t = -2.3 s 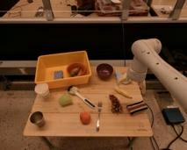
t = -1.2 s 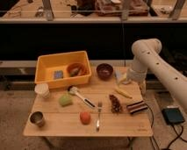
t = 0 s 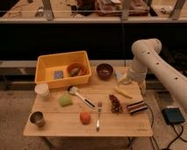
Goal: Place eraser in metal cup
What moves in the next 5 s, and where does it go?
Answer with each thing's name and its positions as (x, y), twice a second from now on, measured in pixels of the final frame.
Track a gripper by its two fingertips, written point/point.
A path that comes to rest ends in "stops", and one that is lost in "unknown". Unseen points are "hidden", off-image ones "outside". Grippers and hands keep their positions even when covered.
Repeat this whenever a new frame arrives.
striped cloth eraser: (137, 108) (137, 108) (137, 108) (137, 108) (137, 108) (137, 108) (137, 109) (137, 109) (134, 106) (131, 104) (128, 103)
robot's right gripper: (140, 93)/(119, 86) (140, 93)/(119, 86) (145, 103)/(125, 92) (148, 113)/(132, 96) (145, 116)/(133, 98) (143, 115)/(132, 99) (138, 112)/(132, 105) (136, 108)/(135, 107) (133, 105)/(132, 104) (127, 99)/(126, 98) (124, 98)/(123, 98)

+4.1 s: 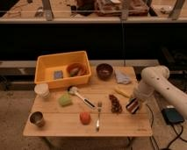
striped cloth eraser: (134, 105) (131, 104) (127, 102) (118, 105) (101, 113) (88, 119) (87, 118) (67, 103) (47, 88) (36, 96) (31, 101)
robot's right gripper: (133, 104)/(132, 103) (126, 98)/(124, 98) (124, 98)/(123, 98) (119, 99)/(118, 99) (98, 107)/(96, 107) (84, 114)/(82, 114) (84, 114)/(82, 114) (70, 93)/(69, 93) (45, 87)/(43, 88) (28, 99)/(27, 100) (28, 100)/(27, 100)

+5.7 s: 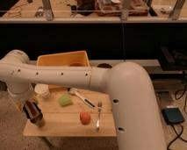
striped cloth eraser: (31, 109) (31, 120) (30, 123) (29, 124) (29, 124) (28, 122) (26, 119) (26, 115) (28, 111) (30, 108) (31, 106)
robot's right gripper: (27, 109)/(25, 110) (27, 121)/(26, 122) (28, 125)/(26, 126) (28, 125)/(27, 125) (28, 124)/(27, 125) (33, 122)/(23, 127) (33, 115)/(12, 126) (31, 113)/(23, 117) (30, 110)/(25, 112) (30, 107)/(29, 107) (29, 105)/(28, 106)

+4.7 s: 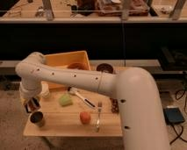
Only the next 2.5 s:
striped cloth eraser: (32, 105) (31, 107) (36, 109) (37, 111) (37, 113) (37, 114)
robot's right gripper: (31, 104)/(29, 105) (29, 107)/(28, 108) (33, 109)/(32, 110) (33, 110)/(31, 110) (34, 113)/(32, 114) (36, 113)/(27, 116)

